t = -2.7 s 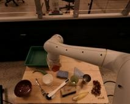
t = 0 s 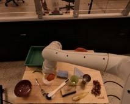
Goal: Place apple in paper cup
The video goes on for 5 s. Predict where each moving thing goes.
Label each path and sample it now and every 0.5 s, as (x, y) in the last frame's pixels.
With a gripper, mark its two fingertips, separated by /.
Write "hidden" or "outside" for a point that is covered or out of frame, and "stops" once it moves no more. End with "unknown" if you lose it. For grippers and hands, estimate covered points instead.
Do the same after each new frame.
red apple: (51, 77) (51, 77) (51, 74) (49, 73) (47, 74) (46, 74) (47, 77) (48, 79) stops
robot's right gripper: (48, 79)/(47, 80) (47, 80)/(46, 81) (48, 77)/(47, 77) (47, 77)/(46, 77) (49, 76)/(42, 79) (52, 74)/(37, 80) (52, 73)/(37, 80) (52, 73)/(37, 79) (53, 73)/(38, 79) (53, 72)/(38, 78) (53, 71)/(38, 78)

